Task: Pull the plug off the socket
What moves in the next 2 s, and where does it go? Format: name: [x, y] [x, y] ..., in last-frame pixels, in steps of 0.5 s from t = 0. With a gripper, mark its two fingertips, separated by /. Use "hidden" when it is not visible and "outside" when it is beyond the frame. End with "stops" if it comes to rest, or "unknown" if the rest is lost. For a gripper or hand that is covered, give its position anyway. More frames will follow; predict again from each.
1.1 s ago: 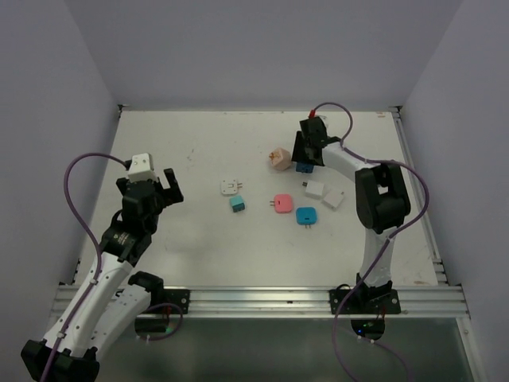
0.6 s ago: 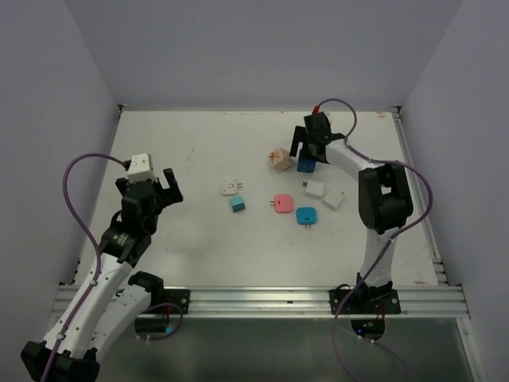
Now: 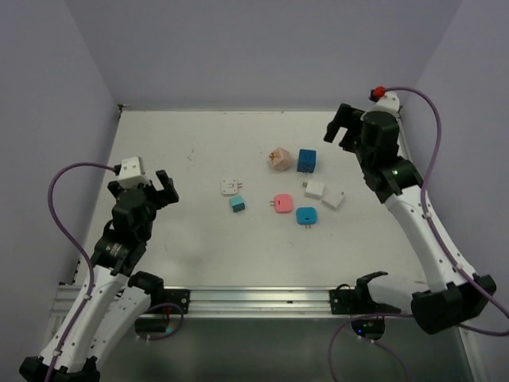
robot's left gripper: [139, 185]/[170, 178] [118, 190]/[148, 179] [112, 195]/[142, 184] [114, 199]/[143, 187] [114, 199]/[143, 188]
robot's right gripper: [330, 125]/[360, 133] [376, 179]/[410, 187] [382, 202]/[414, 210] stops

